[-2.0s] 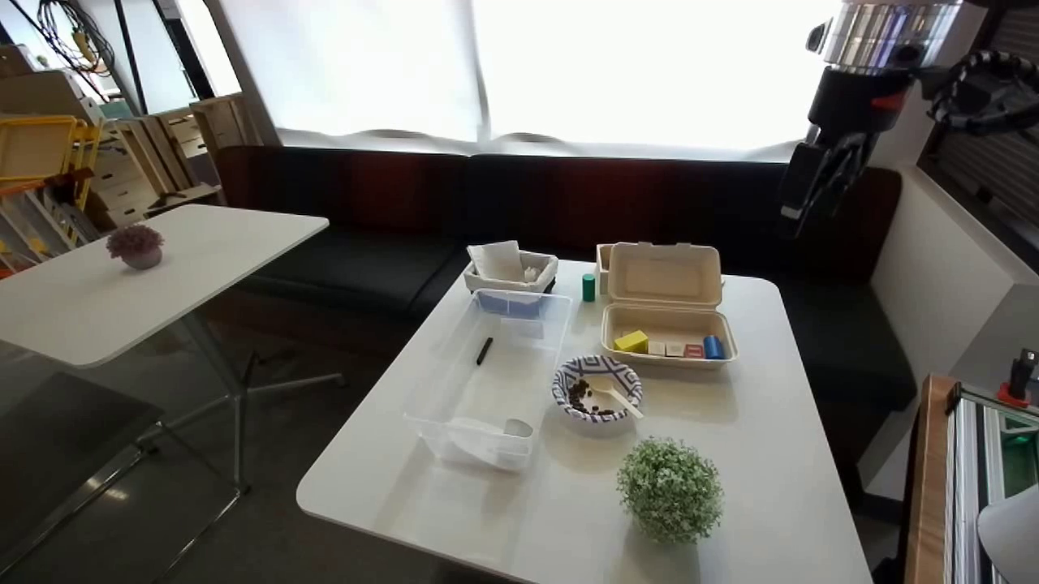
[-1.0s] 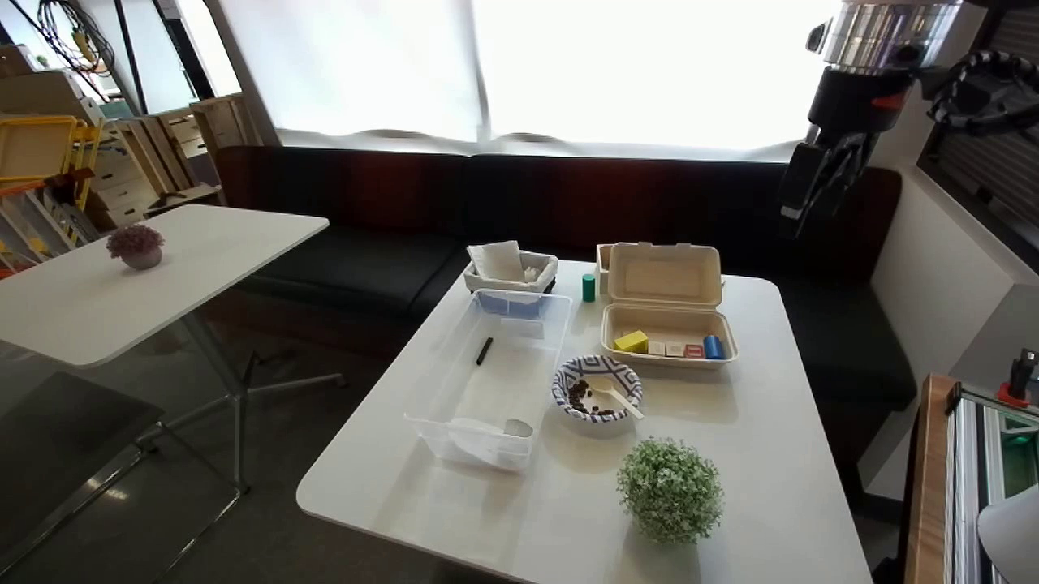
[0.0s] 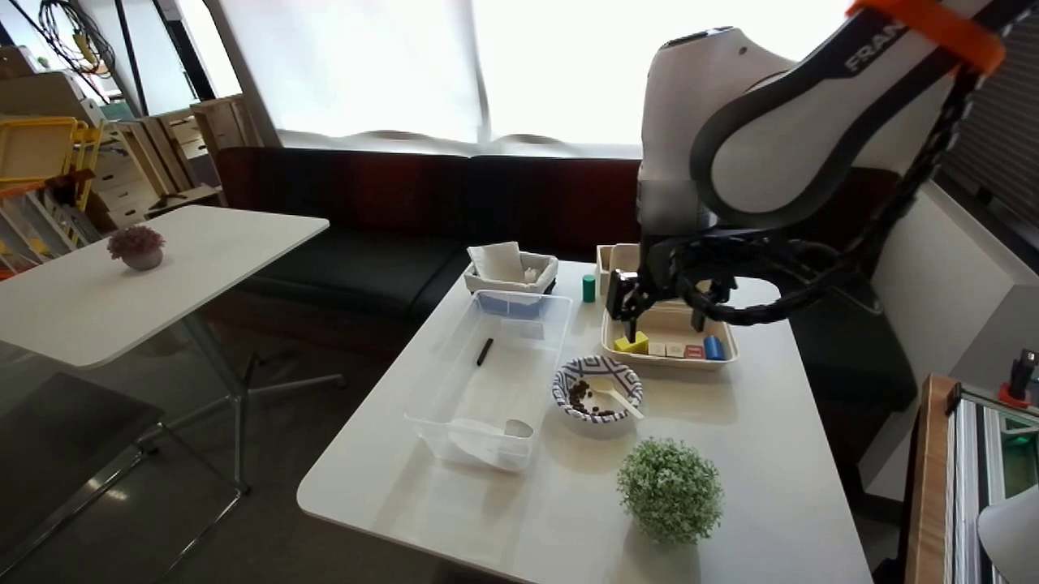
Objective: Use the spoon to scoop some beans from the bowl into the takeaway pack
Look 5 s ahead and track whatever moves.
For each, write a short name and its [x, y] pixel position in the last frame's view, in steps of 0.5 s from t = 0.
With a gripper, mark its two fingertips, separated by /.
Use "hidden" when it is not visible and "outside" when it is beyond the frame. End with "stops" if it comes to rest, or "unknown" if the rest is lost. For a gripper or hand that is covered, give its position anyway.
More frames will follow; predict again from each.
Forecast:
gripper: [694, 326]/[634, 337] [675, 330]/[616, 339] [678, 333]/[620, 343] [666, 365]/[610, 375] [638, 372]/[588, 378] [625, 370]/[584, 377] [624, 382]/[590, 388] [624, 389]/[594, 396] [624, 388]/[600, 394] [632, 387]/[605, 395] [632, 394]/[609, 402]

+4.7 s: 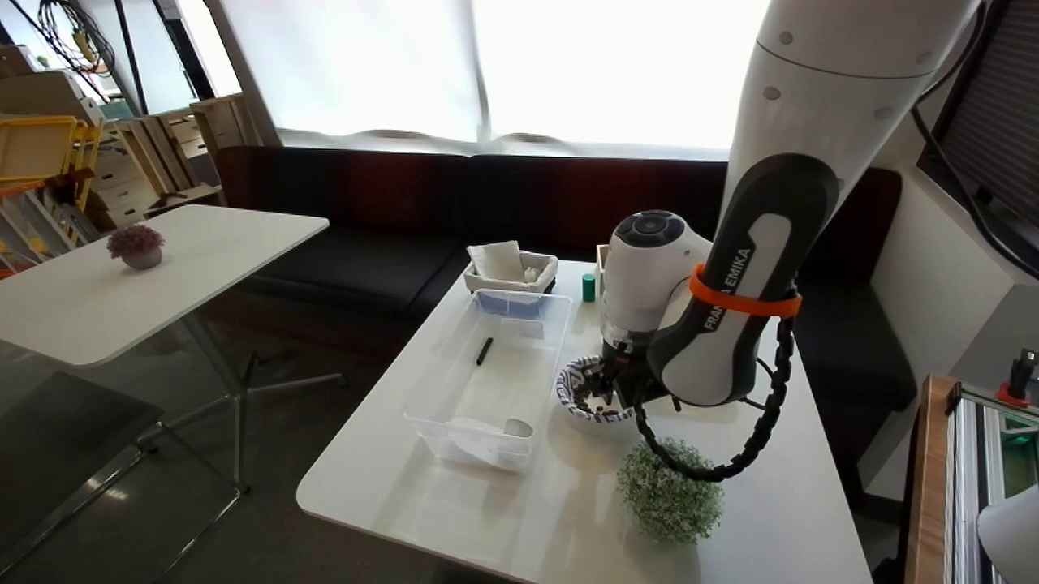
gripper: [631, 391]/[606, 400] [630, 393]/[612, 400] [623, 394]/[617, 397] [637, 390]/[631, 393] [644, 399]/[637, 403] [639, 397]/[632, 401] [633, 385]/[627, 390] [637, 384]/[631, 389] [628, 382]/[623, 388] [631, 384]/[626, 390] [624, 389]/[619, 395]

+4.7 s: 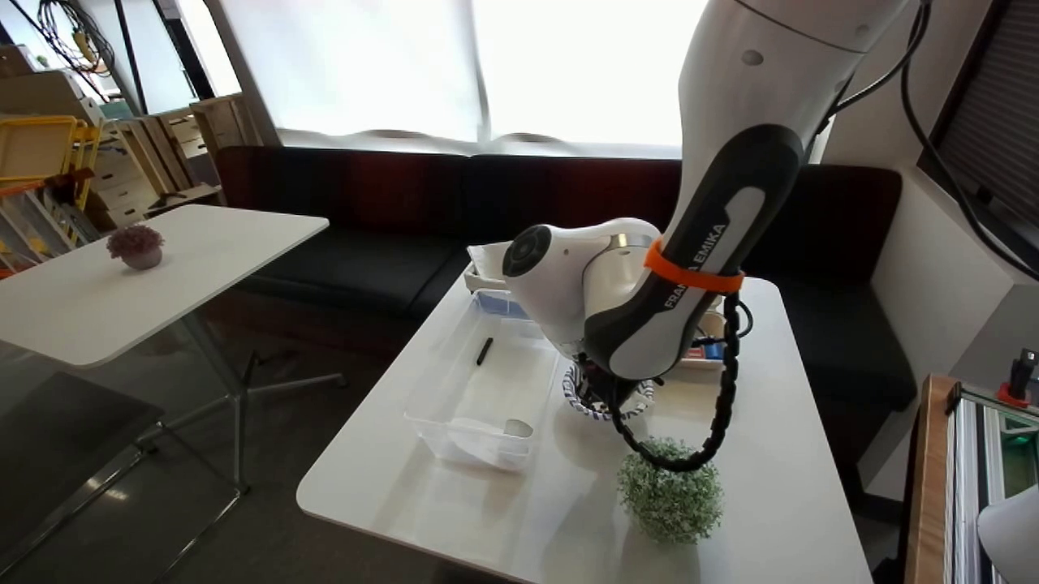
cream plastic spoon: hidden hidden hidden hidden hidden hidden [580, 396] [580, 393] [583, 391] [590, 389] [603, 386]
patterned paper bowl: [609, 389] [604, 390] [599, 391] [596, 391] [594, 391] [586, 385] [578, 380] [578, 378] [579, 379] stops
clear plastic bin: [494, 380] [494, 380] [494, 380] [494, 380] [494, 380] [485, 377] [476, 375] stops
dark brown beans: [593, 394] [588, 396] [584, 397] [582, 397] [580, 397] [572, 393] [565, 388] [565, 387] [566, 389] stops
gripper: [629, 386]/[624, 392] [620, 390]/[615, 395] [613, 392]/[608, 398] [608, 393]/[604, 399] [599, 394]/[594, 401] [588, 391]/[584, 396] [581, 385]/[577, 390] [579, 383]/[574, 388] [580, 383]/[576, 387] [586, 386]/[582, 390] [597, 385]/[593, 389]

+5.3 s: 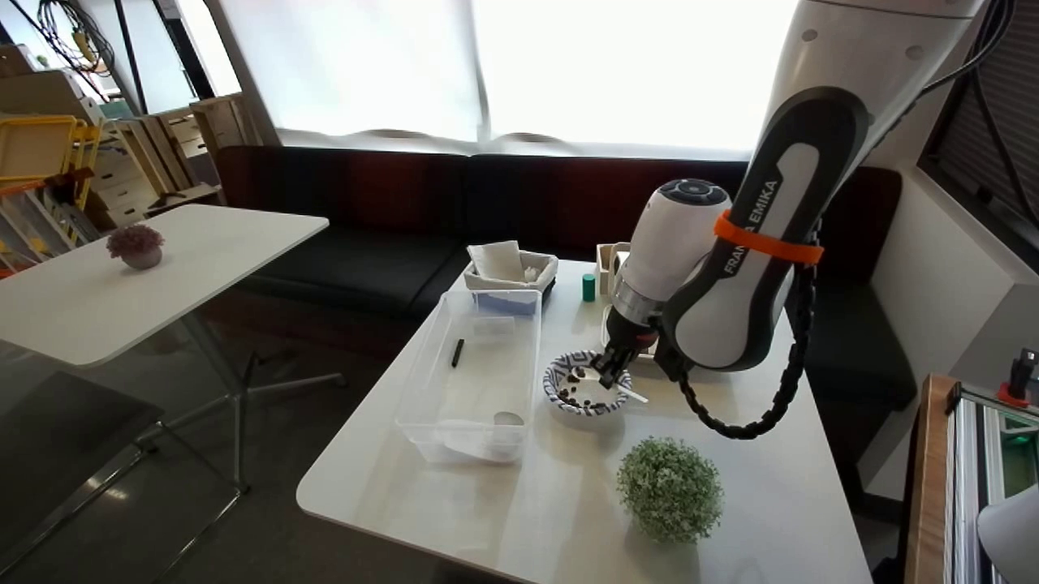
cream plastic spoon: [612, 384] [627, 354] [641, 323] [656, 323] [670, 323] [684, 323] [695, 318] [701, 319] hidden hidden hidden
gripper: [609, 380]/[604, 384] [624, 358]/[620, 362] [644, 322]/[638, 324] [669, 331]/[663, 333] [670, 329]/[664, 332] [684, 317]/[678, 320] [700, 310]/[693, 313] [713, 313]/[707, 317] [718, 298]/[712, 303] [732, 288]/[726, 294] [736, 304]/[732, 310]

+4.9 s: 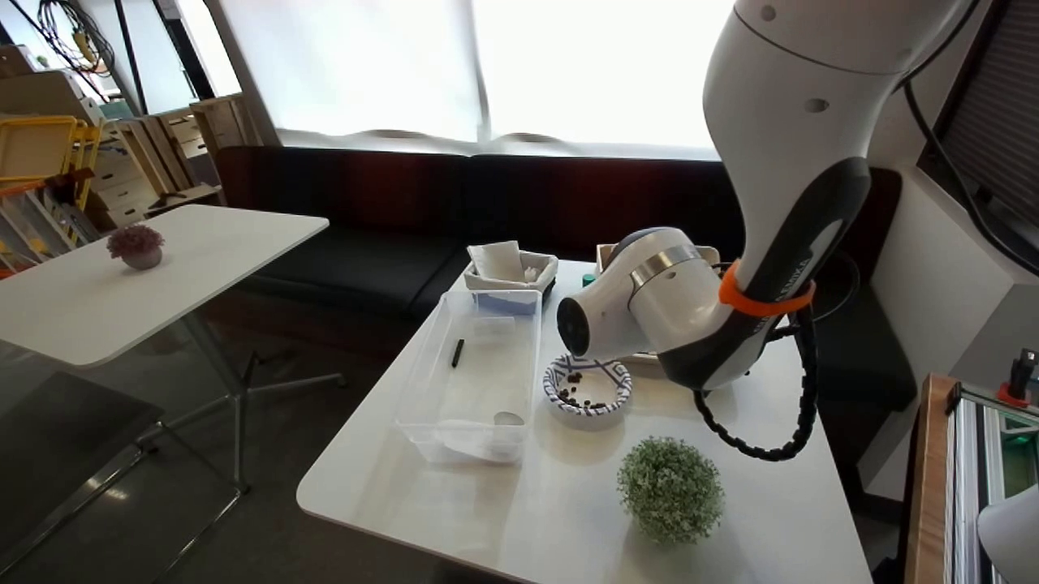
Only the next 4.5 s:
cream plastic spoon: hidden hidden [693, 318] [673, 329] [651, 344] [635, 357] [617, 379] [603, 386] stops
gripper: [738, 303]/[734, 309] [715, 308]/[711, 314] [689, 307]/[684, 312] [669, 326]/[664, 330] [649, 340]/[644, 345] [638, 350]/[634, 355] [617, 374]/[613, 380] [602, 380]/[599, 386] [597, 367]/[582, 392] [624, 336]/[588, 367]

